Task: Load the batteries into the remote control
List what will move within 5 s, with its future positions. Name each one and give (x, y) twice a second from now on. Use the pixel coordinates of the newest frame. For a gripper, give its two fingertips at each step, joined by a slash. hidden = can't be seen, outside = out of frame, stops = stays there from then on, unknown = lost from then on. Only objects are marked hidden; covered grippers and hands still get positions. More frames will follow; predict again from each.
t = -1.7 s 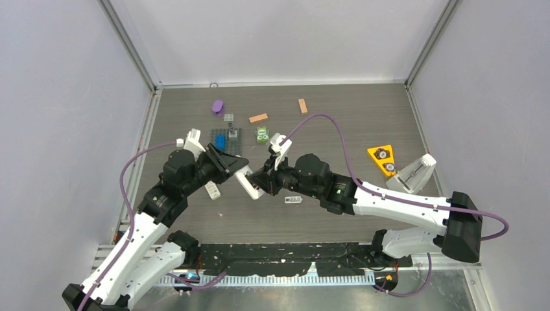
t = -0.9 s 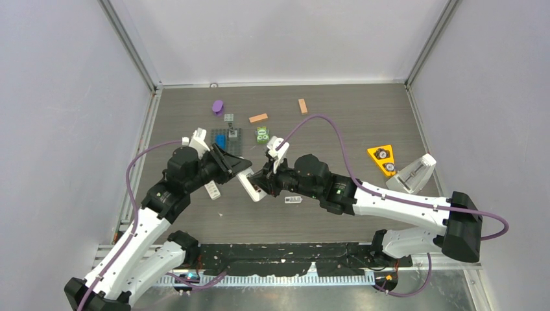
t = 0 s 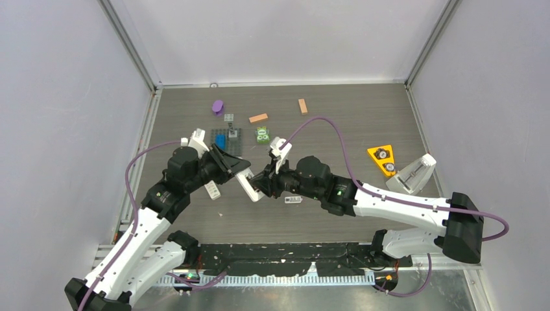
white remote control: (249, 185) (249, 183) (250, 181) (252, 176) (253, 175) (253, 175) (252, 176) (252, 177) (251, 177) (251, 178) (250, 182)
robot's right gripper: (251, 181)/(253, 178) (251, 184)/(259, 175) (254, 176)/(267, 163) (258, 163)/(266, 162) (254, 166)/(261, 169) (252, 167)/(257, 170) (251, 169)/(257, 170) stops

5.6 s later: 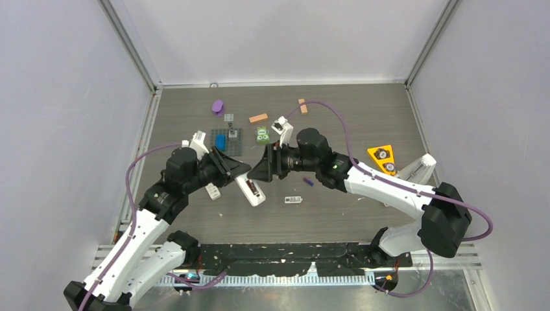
white remote control: (249, 187) (248, 187) (247, 186) (245, 182) (242, 179) stops
robot's right gripper: (248, 176)/(258, 172) (246, 177)/(257, 169) (245, 178)/(259, 166) (249, 182)/(266, 168) (249, 189)/(263, 174) (244, 185)/(255, 174) (246, 181)/(252, 175) (245, 180)/(254, 173) (250, 180)/(264, 167) (242, 192)/(255, 175) (240, 186)/(251, 176)

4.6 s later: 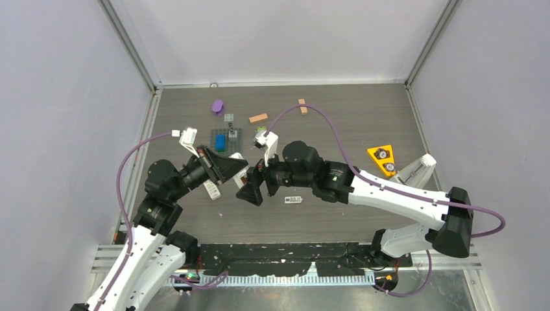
white remote control: (242, 176) (246, 176) (251, 176) (252, 178) (253, 179) (254, 178) (257, 175) (257, 174) (258, 170) (260, 164) (261, 163)
black and copper battery: (244, 181) hidden hidden (254, 183) (255, 185) (256, 183) (259, 180) (259, 179) (260, 175) (263, 170) (264, 169)
purple battery: hidden hidden hidden hidden (308, 181) hidden hidden hidden (284, 164) (275, 161) (269, 157)
robot's left gripper: (245, 159)/(247, 160) (247, 160)/(249, 159) (246, 163)/(249, 162) (245, 164)/(247, 164) (246, 166)/(248, 165) (247, 165)/(249, 165) (250, 161)/(252, 161) (250, 160)/(252, 160) (249, 156)/(251, 156) (253, 148)/(253, 149) (251, 151)/(251, 150)
robot's right gripper: (238, 194)/(252, 176) (242, 187)/(252, 176) (249, 187)/(260, 176) (256, 185)/(274, 172) (293, 177)/(308, 173) (302, 187)/(316, 182) (305, 184)/(310, 182) (296, 181)/(297, 180) (290, 166)/(290, 163) (280, 174)/(281, 171) (269, 163)/(271, 161)

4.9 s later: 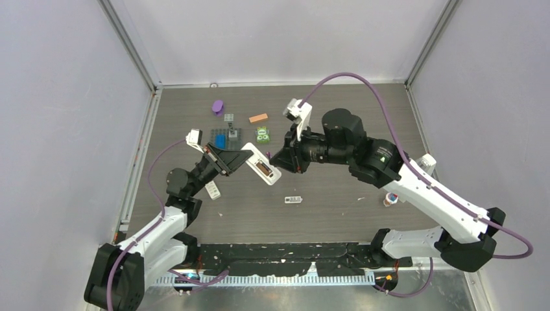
robot's right gripper: (270, 161)/(272, 159) (266, 175)/(268, 173) (264, 174)/(267, 171) (263, 171)/(265, 169) (262, 170)/(266, 166) (266, 165)/(273, 161) (267, 173)/(270, 171) (266, 174)/(268, 172) (265, 174)/(266, 173) (260, 171)/(263, 169) (267, 169)/(273, 166)

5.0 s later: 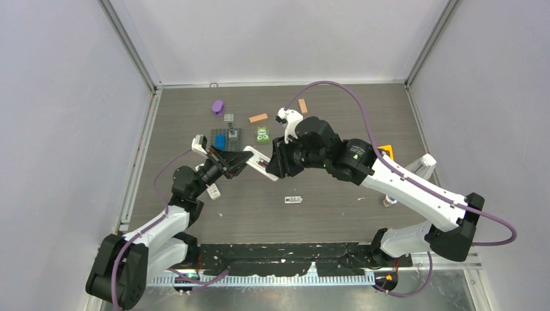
white remote control: (261, 163) (261, 163) (261, 162) (260, 160) (259, 154) stops
black and copper battery: (264, 166) (264, 166) (264, 165) (263, 162) (263, 157) (263, 156) (263, 155) (263, 155) (262, 155) (260, 154) (261, 159)
purple battery: (266, 164) (266, 165) (266, 164) (265, 160) (265, 155) (264, 154) (264, 154) (264, 154) (263, 153) (261, 152) (262, 157)
robot's right gripper: (267, 169)/(274, 166) (270, 172)/(274, 170) (269, 173)/(271, 172) (265, 172)/(271, 170) (273, 156)/(279, 156) (267, 158)/(271, 158) (267, 155)/(274, 156) (269, 155)/(272, 155) (268, 155)/(269, 155) (267, 156)/(268, 156) (259, 156)/(259, 156)

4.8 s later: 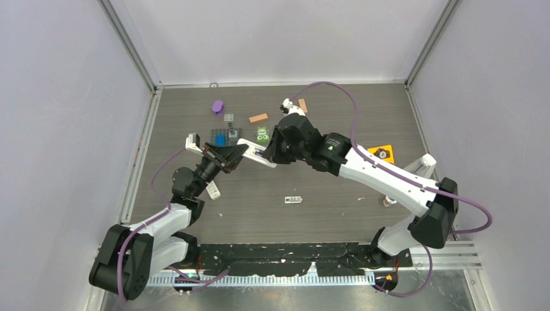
white remote control: (257, 153) (258, 162) (259, 171) (260, 180) (251, 177) (242, 174) stops
black and copper battery: (261, 155) (261, 166) (261, 176) (261, 187) (253, 183) (245, 179) (242, 177) (242, 177) (243, 174) (243, 173) hidden
purple battery: (262, 154) (263, 165) (263, 175) (264, 186) (256, 183) (247, 179) (243, 176) (243, 176) (246, 173) (246, 173) hidden
white battery cover with label: (293, 199) (293, 199) (293, 199) (293, 199) (293, 199) (293, 199) (292, 199) (290, 198) (278, 182) (253, 178) hidden
robot's left gripper: (247, 146)/(247, 144) (250, 151)/(249, 149) (252, 157)/(254, 159) (255, 170)/(256, 172) (247, 168)/(249, 168) (235, 165)/(237, 164) stops
robot's right gripper: (264, 156)/(265, 156) (260, 157)/(261, 157) (276, 152)/(292, 147) (273, 167)/(286, 158) (290, 200)/(304, 189) (295, 206)/(301, 191) (295, 201)/(298, 193) (297, 202)/(299, 196) (282, 187)/(286, 181) (255, 182)/(259, 176) (250, 182)/(254, 176)

